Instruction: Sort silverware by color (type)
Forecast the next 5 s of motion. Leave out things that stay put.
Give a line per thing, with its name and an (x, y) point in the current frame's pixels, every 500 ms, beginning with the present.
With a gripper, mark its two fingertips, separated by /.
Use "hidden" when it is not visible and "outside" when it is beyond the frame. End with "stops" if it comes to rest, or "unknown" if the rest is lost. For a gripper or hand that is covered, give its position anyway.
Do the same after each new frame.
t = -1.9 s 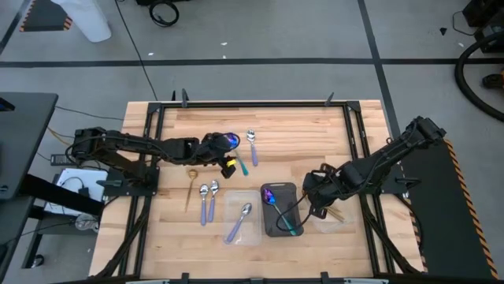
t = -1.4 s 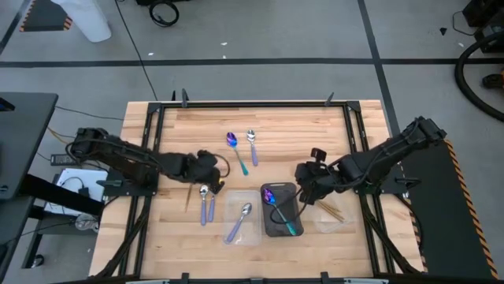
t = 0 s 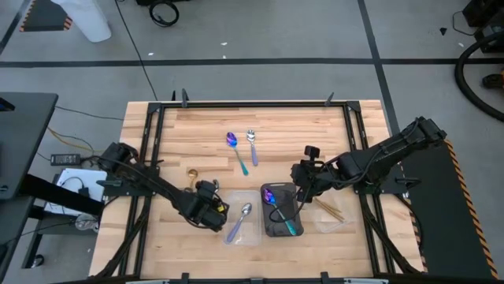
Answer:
silver spoon with lavender handle: (213, 200) (214, 201) (215, 201) (215, 200) (218, 198) (234, 203) (240, 218) stops
robot's left gripper: (209, 198)/(215, 201) (209, 201)/(215, 203) (211, 202)/(213, 203) (212, 200)/(214, 201) (209, 195)/(212, 196) (239, 200)/(241, 202) (244, 215)/(246, 217) (242, 214)/(244, 216) (240, 217)/(243, 218) stops
robot's right gripper: (291, 175)/(292, 169) (290, 176)/(291, 170) (289, 180)/(290, 175) (288, 184)/(288, 179) (287, 186)/(288, 180) (287, 195)/(287, 190) (293, 204)/(293, 198) (292, 210)/(291, 204) (293, 210)/(292, 205) (296, 216)/(295, 210) (296, 216)/(295, 210)

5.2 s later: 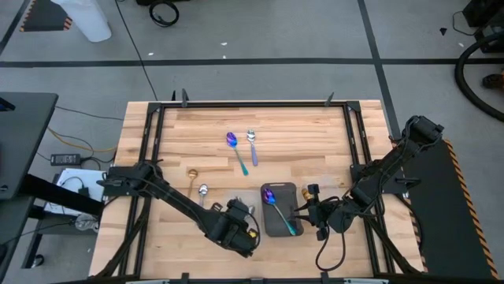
silver spoon with lavender handle: (201, 204) (201, 204) (201, 204) (201, 204) (201, 204) (201, 204) (201, 204) (202, 204) (202, 204) (207, 204) (215, 200)
robot's left gripper: (237, 218)/(241, 222) (218, 218)/(223, 221) (208, 217)/(213, 219) (203, 216)/(207, 217) (203, 214)/(205, 215) (196, 210)/(203, 212) (195, 208)/(202, 210) (198, 208)/(203, 209) (200, 209)/(202, 209) (207, 208)/(209, 208) (215, 203)/(217, 204)
robot's right gripper: (296, 216)/(295, 210) (297, 218)/(296, 212) (297, 219)/(296, 213) (299, 223)/(298, 218) (302, 225)/(300, 219) (304, 227)/(303, 222) stops

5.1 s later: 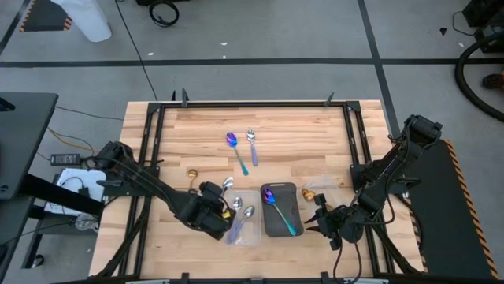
silver spoon with lavender handle: (217, 199) (240, 207) (240, 215) (239, 218) (238, 216) (236, 216) (236, 220) stops
robot's left gripper: (220, 202)/(222, 203) (243, 210)/(245, 212) (242, 218)/(244, 219) (240, 220)/(242, 221) (238, 219)/(240, 220) (235, 218)/(237, 220) (233, 218)/(239, 221) (228, 212)/(234, 215) (204, 208)/(210, 211) (194, 204)/(201, 206) (190, 196)/(196, 199)

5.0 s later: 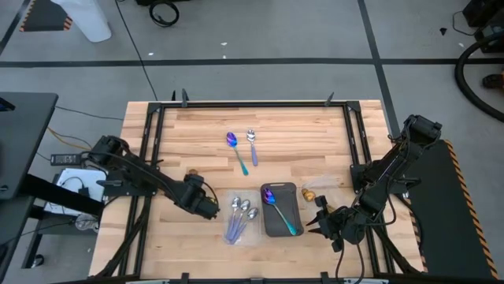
gold spoon: (190, 189) (190, 189) (190, 189) (190, 189) (189, 189) hidden (237, 169) (254, 171) (260, 176) (261, 183) (263, 176)
robot's left gripper: (190, 196)/(196, 199) (188, 190)/(194, 192) (189, 184)/(195, 187) (189, 186)/(192, 187) (193, 185)/(193, 185) (212, 174)/(212, 174) (244, 166)/(244, 166) (256, 169)/(256, 169) (262, 174)/(262, 174) (264, 180)/(264, 180) (266, 174)/(266, 175)
robot's right gripper: (308, 231)/(307, 225) (308, 231)/(307, 225) (309, 231)/(307, 226) (310, 232)/(308, 227) (310, 232)/(308, 227) (309, 231)/(307, 225) (292, 213)/(291, 207) (278, 201)/(278, 191) (274, 198)/(275, 186) (267, 185)/(269, 173) (265, 185)/(265, 174)

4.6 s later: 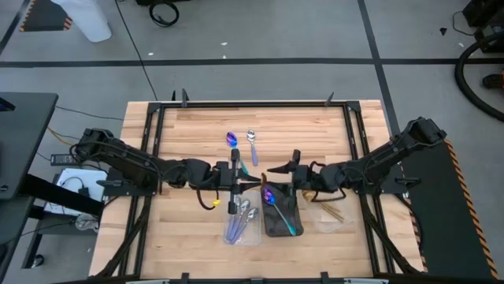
gold spoon: (261, 184) (263, 174) (266, 171) (269, 169) (273, 169) (281, 175) (293, 181) (304, 185) (316, 185) (322, 193) (324, 202)
robot's left gripper: (265, 181)/(265, 181) (266, 171)/(266, 172) (271, 169)/(271, 170) (271, 166)/(271, 169) (259, 171)/(258, 180) (248, 195)/(247, 204) (246, 202)/(246, 212) stops
robot's right gripper: (266, 182)/(267, 171) (264, 183)/(265, 173) (263, 171)/(263, 164) (263, 170)/(263, 169) (268, 172)/(268, 171) (281, 185)/(281, 184) (297, 190)/(297, 189) (307, 196)/(308, 195) (321, 194)/(322, 193) (328, 200)/(329, 199) (335, 209)/(336, 207)

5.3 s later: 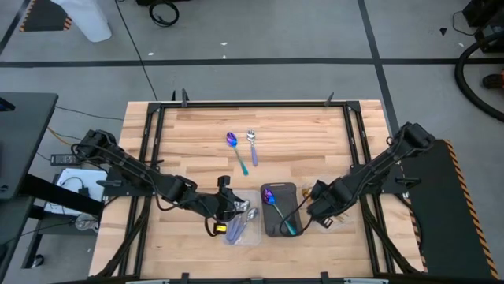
robot's left gripper: (244, 202)/(244, 211) (244, 202)/(243, 211) (243, 202)/(242, 211) (242, 202)/(242, 211) (242, 202)/(242, 211) (241, 200)/(241, 209) (241, 195)/(241, 202) (234, 179)/(234, 186) (222, 171)/(222, 178) (220, 160)/(222, 167) (219, 156)/(221, 162)
robot's right gripper: (334, 208)/(334, 207) (333, 208)/(334, 207) (333, 210)/(334, 208) (334, 212)/(335, 209) (330, 205)/(332, 202) (309, 199)/(311, 195) (284, 183)/(286, 180) (266, 162)/(268, 159) (252, 156)/(256, 150) (247, 144)/(252, 139) (247, 143)/(253, 139)

